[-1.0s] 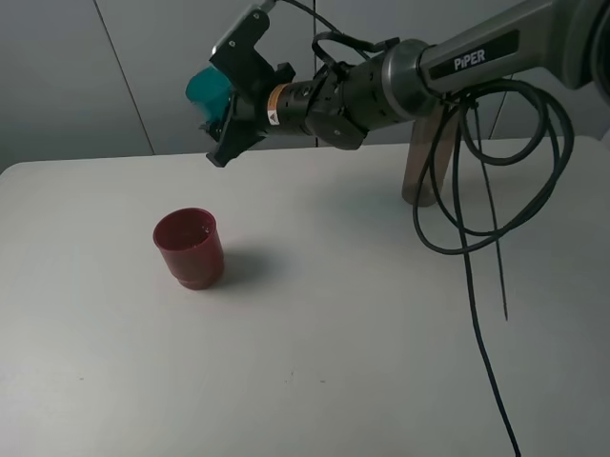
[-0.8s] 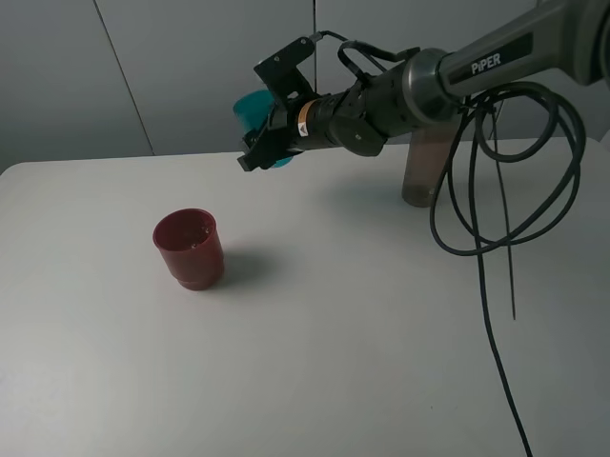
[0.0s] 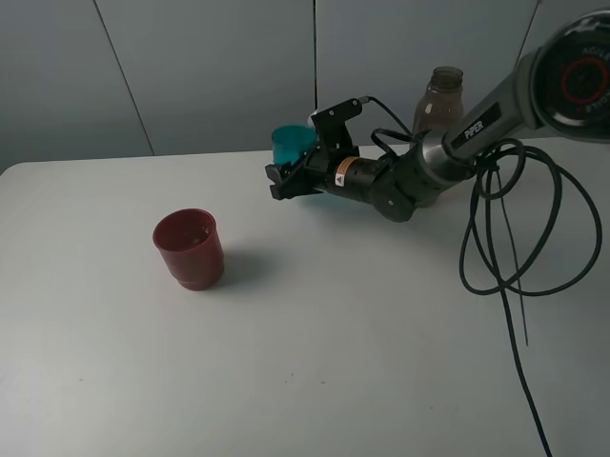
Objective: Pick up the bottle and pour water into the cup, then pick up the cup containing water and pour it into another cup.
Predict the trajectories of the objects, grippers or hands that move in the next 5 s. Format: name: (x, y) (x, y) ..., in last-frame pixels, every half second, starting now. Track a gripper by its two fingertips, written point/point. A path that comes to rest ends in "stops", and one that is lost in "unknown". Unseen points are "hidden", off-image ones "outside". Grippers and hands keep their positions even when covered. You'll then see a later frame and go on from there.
teal translucent cup: (295, 159) (300, 169) (299, 173) stops
black robot gripper: (269, 169)/(307, 154) (275, 178)/(312, 164) (276, 183)/(311, 166) (279, 183)/(319, 165) (287, 179)/(332, 160) (307, 169)/(358, 147) (333, 158)/(393, 127) outside outside outside outside

